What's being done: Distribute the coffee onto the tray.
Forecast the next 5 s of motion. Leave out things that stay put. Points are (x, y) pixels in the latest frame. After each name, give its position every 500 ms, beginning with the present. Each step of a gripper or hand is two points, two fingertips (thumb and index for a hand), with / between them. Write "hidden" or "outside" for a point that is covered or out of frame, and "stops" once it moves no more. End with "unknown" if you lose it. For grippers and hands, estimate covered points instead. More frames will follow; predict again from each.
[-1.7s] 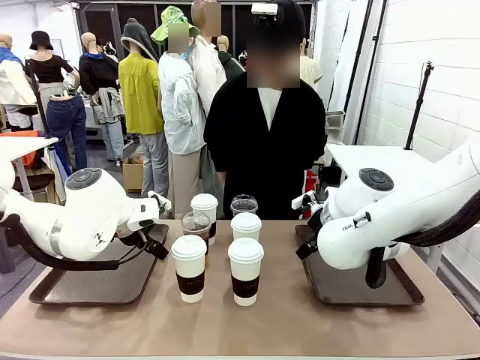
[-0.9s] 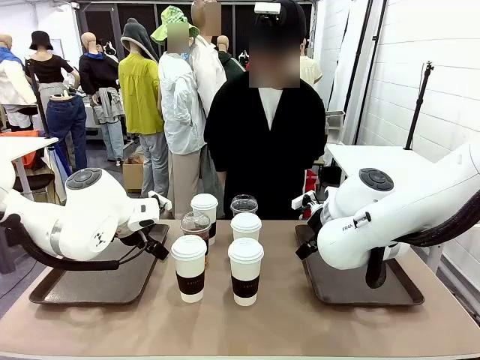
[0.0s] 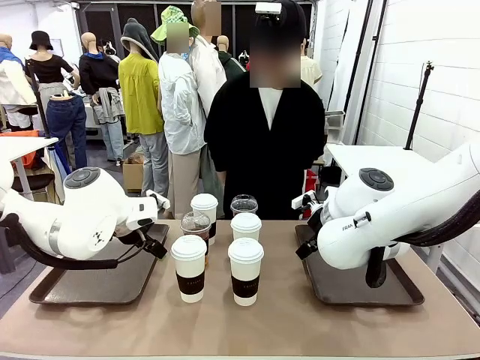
hand on the left: outside outside outside outside outside outside outside (192, 210)/(187, 218) (187, 205)/(177, 212) (197, 194)/(179, 200) (205, 232)/(180, 245)
robot's left gripper: (167, 261)/(146, 248) (160, 243)/(139, 230) (157, 220)/(135, 206) (157, 216)/(135, 202) (162, 211)/(143, 196) (165, 206)/(149, 192) (161, 206)/(147, 194) stops
robot's right gripper: (320, 243)/(299, 257) (318, 225)/(297, 237) (323, 199)/(304, 212) (323, 198)/(304, 211) (325, 193)/(308, 206) (322, 186)/(308, 198) (317, 187)/(306, 200) stops

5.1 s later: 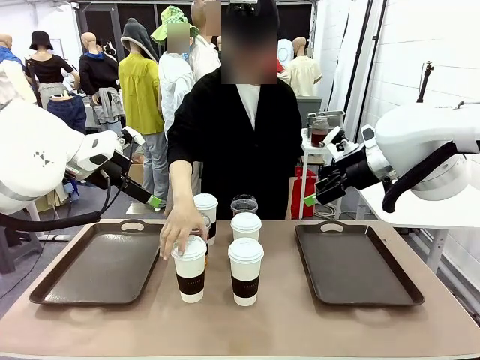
white lidded coffee cup: (190, 268) (190, 267) (197, 211) (181, 153) (132, 170) (109, 191) (98, 206) (99, 215) stops
hand on the left: (207, 240)/(181, 254) (209, 237)/(185, 254) (212, 178)/(193, 184) (192, 123)/(169, 131) (138, 144)/(121, 147) (119, 165)/(101, 169) (112, 182)/(90, 186) (115, 193)/(94, 194) (122, 189)/(111, 188) (147, 203)/(133, 201) (172, 218)/(155, 214)
robot's right gripper: (317, 188)/(306, 201) (317, 188)/(306, 201) (320, 184)/(309, 197) (318, 178)/(310, 190) (313, 179)/(313, 191) (308, 188)/(310, 200) (308, 189)/(310, 200) (306, 192)/(308, 202) (295, 203)/(297, 213) (287, 207)/(288, 218) (282, 213)/(284, 223)

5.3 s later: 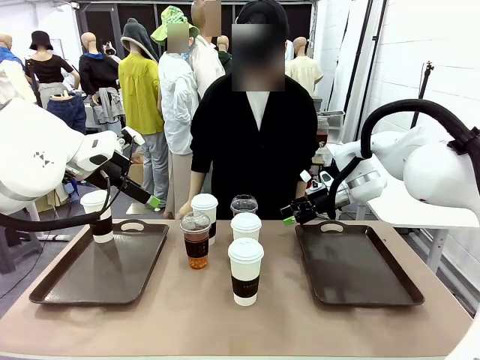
white lidded coffee cup: (205, 219) (205, 219) (205, 219) (205, 219) (205, 219) (204, 218) (200, 213) (165, 207) (129, 201) (105, 208) (88, 224)
hand on the left: (185, 218)/(175, 219) (195, 213)/(191, 220) (195, 209)/(190, 218) (196, 204)/(188, 213) (210, 182)/(187, 194) (220, 197)/(194, 196) (212, 193)/(192, 192) (177, 185)/(156, 185) (141, 176)/(121, 178) (118, 184)/(94, 186) (103, 202)/(73, 204)
robot's right gripper: (282, 213)/(284, 223) (280, 215)/(282, 224) (269, 216)/(271, 226) (262, 219)/(264, 229) (258, 219)/(260, 229) (255, 217)/(256, 227) (252, 218)/(254, 227) (248, 218)/(249, 228) (243, 219)/(244, 228) (239, 220)/(241, 229) (237, 223)/(239, 231)

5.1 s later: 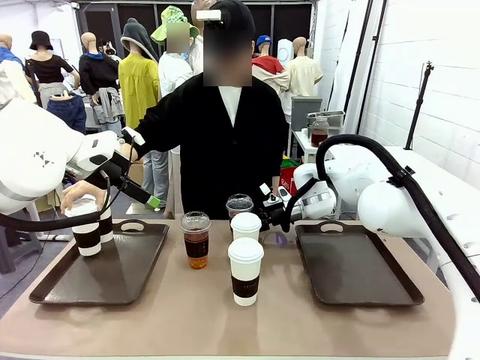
clear iced coffee cup: (240, 219) (243, 213) (261, 197) (287, 194) (313, 202) (319, 215) (320, 224) stops
hand on the left: (101, 205)/(69, 208) (97, 208)/(68, 211) (147, 175)/(125, 184) (192, 176)/(179, 187) (211, 214)/(205, 222) (212, 213)/(207, 222) (211, 214)/(207, 222) (207, 213)/(202, 222) (200, 211)/(194, 221) (175, 192)/(166, 200) (205, 201)/(183, 216)
hand on the right: outside outside outside outside (289, 217)/(291, 226) (289, 217)/(291, 226) (289, 218)/(291, 227) (286, 219)/(288, 228) (282, 220)/(285, 229) stops
robot's right gripper: (237, 223)/(238, 230) (238, 222)/(239, 229) (255, 197)/(256, 203) (287, 196)/(287, 202) (308, 206)/(310, 213) (317, 221)/(318, 228) (317, 229)/(318, 237) (316, 230)/(317, 239) (318, 230)/(320, 240) (325, 233)/(327, 243) (336, 237)/(336, 246)

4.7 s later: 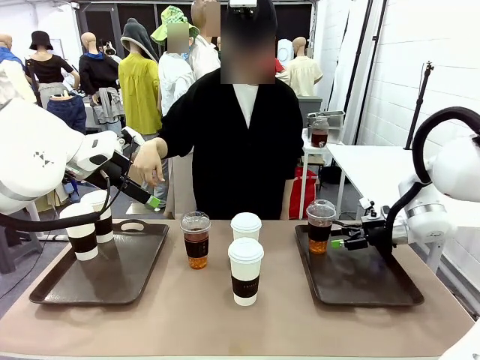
white lidded coffee cup: (245, 272) (245, 272) (245, 272) (241, 248) (202, 170) (164, 178) (143, 206) (135, 218) stops
hand on the left: (163, 179)/(152, 186) (233, 216)/(204, 236) (257, 237)/(248, 259) (249, 209)/(241, 226) (208, 137)/(189, 148) (177, 150)/(157, 155) (158, 181)/(139, 185) (171, 188)/(152, 189) (213, 201)/(202, 204) (219, 213)/(214, 219) (206, 211)/(201, 221)
robot's right gripper: (331, 235)/(332, 244) (336, 237)/(336, 246) (336, 237)/(336, 246) (339, 237)/(339, 247) (343, 242)/(343, 253) (332, 245)/(334, 259) (317, 247)/(320, 262) (304, 248)/(307, 263) (296, 243)/(298, 258) stops

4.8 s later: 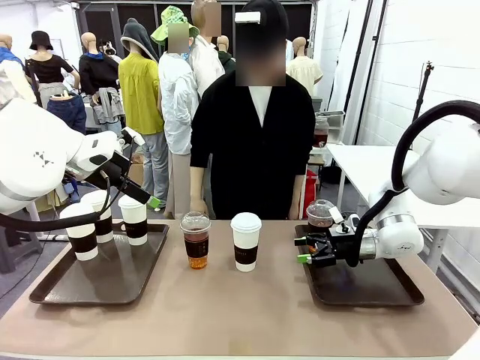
white lidded coffee cup: (246, 241) (246, 241) (246, 241) (246, 241) (247, 240) (242, 201) (233, 186) (223, 180) (169, 150) (109, 135) (71, 203)
hand on the left: (206, 212)/(202, 221) (204, 210)/(200, 220) (198, 210)/(193, 220) (191, 211)/(186, 220) (191, 209)/(186, 219) (201, 184)/(197, 191) (213, 171)/(208, 177) (224, 161)/(218, 169) (181, 131)/(166, 133) (126, 113)/(95, 111) (90, 178)/(56, 177)
hand on the right: (289, 218)/(291, 227) (284, 216)/(287, 225) (268, 215)/(277, 232) (250, 214)/(266, 241) (241, 233)/(255, 244) (239, 197)/(243, 208) (235, 183)/(235, 194) (231, 177)/(229, 187) (243, 198)/(245, 211) (273, 213)/(276, 222) (279, 212)/(282, 221)
robot's right gripper: (294, 244)/(297, 259) (294, 244)/(297, 259) (294, 244)/(297, 259) (294, 244)/(297, 259) (294, 244)/(297, 259) (294, 244)/(297, 259) (294, 244)/(297, 259) (289, 246)/(291, 261) (273, 249)/(274, 264) (256, 248)/(257, 263) (241, 240)/(240, 255)

